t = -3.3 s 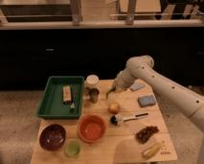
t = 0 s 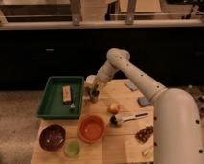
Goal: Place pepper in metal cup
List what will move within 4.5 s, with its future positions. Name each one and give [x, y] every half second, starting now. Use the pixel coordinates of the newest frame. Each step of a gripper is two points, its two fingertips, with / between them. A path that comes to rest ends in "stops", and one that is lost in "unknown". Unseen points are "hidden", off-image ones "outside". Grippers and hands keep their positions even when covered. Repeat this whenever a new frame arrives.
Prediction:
green pepper: [92, 90] [92, 90] [91, 89] [89, 90] [87, 91] [86, 92] [86, 92] [87, 92] [89, 92] [92, 91]
robot's right gripper: [95, 87]/[94, 86] [95, 88]/[93, 86] [94, 87]/[93, 86] [91, 87]/[90, 86] [87, 89]/[87, 88] [84, 93]/[83, 92] [84, 94]/[83, 93] [86, 93]/[85, 92] [88, 95]/[84, 89] [94, 98]/[84, 82]

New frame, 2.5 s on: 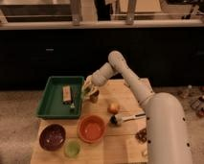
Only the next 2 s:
green pepper: [86, 92] [86, 92] [87, 92] [89, 92] [92, 91]
robot's right gripper: [84, 93]/[83, 92] [84, 94]/[83, 93] [86, 93]/[85, 92] [88, 95]/[84, 89] [94, 98]/[84, 82]

